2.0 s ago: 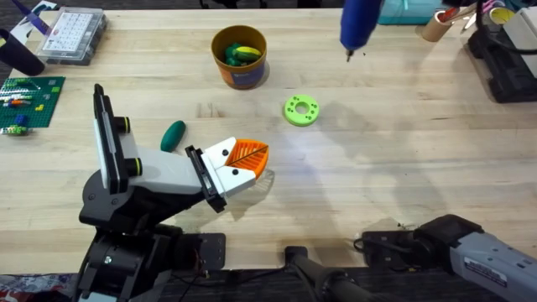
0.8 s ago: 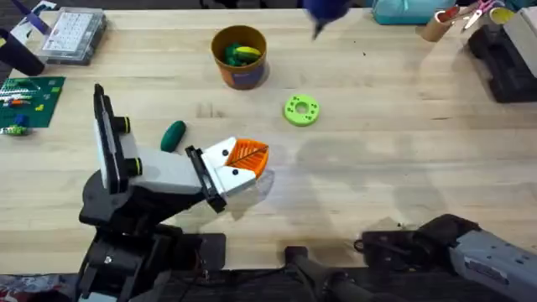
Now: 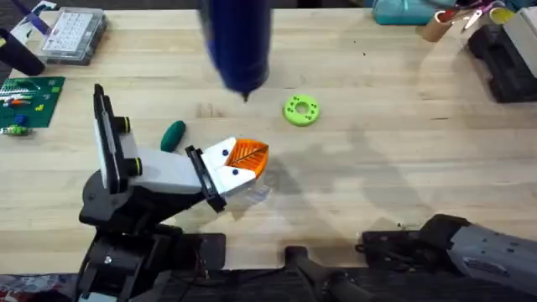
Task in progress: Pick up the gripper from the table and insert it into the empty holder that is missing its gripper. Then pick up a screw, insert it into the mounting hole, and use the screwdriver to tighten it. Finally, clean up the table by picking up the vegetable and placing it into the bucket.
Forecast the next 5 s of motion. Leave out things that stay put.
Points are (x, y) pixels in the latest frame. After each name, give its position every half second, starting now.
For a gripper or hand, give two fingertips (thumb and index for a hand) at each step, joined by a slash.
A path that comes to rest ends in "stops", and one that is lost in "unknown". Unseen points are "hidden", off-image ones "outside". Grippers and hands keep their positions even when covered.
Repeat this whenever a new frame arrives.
blue electric screwdriver: (237, 34) (191, 44) (190, 52) (175, 58) (170, 64) (173, 70) (175, 74) (175, 75) (181, 75) stops
robot's right gripper: outside outside (140, 23)/(140, 21) (136, 54)/(136, 52) (142, 68)/(142, 66) (149, 77)/(149, 76) (151, 79)/(151, 78) (153, 83)/(153, 82) (161, 81)/(161, 80) (160, 76)/(160, 75) (159, 76)/(159, 75)

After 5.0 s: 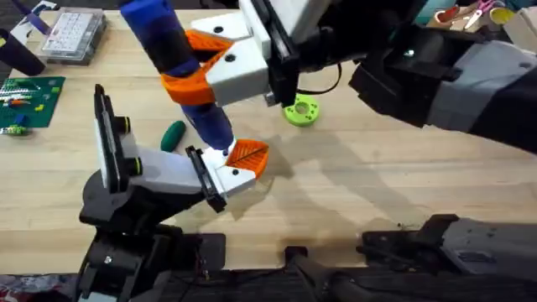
blue electric screwdriver: (181, 71) (178, 69) (179, 72) (177, 74) (177, 75) (175, 72) (176, 71) (176, 66) (171, 56) (168, 42) (215, 31)
robot's right gripper: (159, 76)/(159, 75) (156, 74)/(155, 72) (157, 76)/(157, 75) (155, 79)/(155, 77) (155, 83)/(154, 81) (152, 77)/(152, 76) (153, 76)/(153, 75) (157, 75)/(157, 74) (161, 79)/(160, 77) outside outside

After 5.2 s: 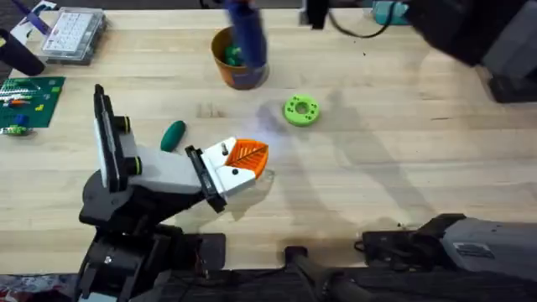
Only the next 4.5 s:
blue electric screwdriver: (247, 29) (310, 5) (320, 17) (325, 41) (324, 48) stops
small dark screw: (225, 149) (225, 149) (225, 149) (225, 149) (225, 149) (225, 149) (225, 149) (221, 145) (206, 132) hidden
human hand: outside outside outside outside outside outside outside (204, 253)/(213, 236) (199, 157)/(205, 144) (227, 168)/(240, 147)
robot's right gripper: outside outside (318, 24)/(319, 24) (314, 43)/(314, 42) (312, 62)/(318, 26) stops

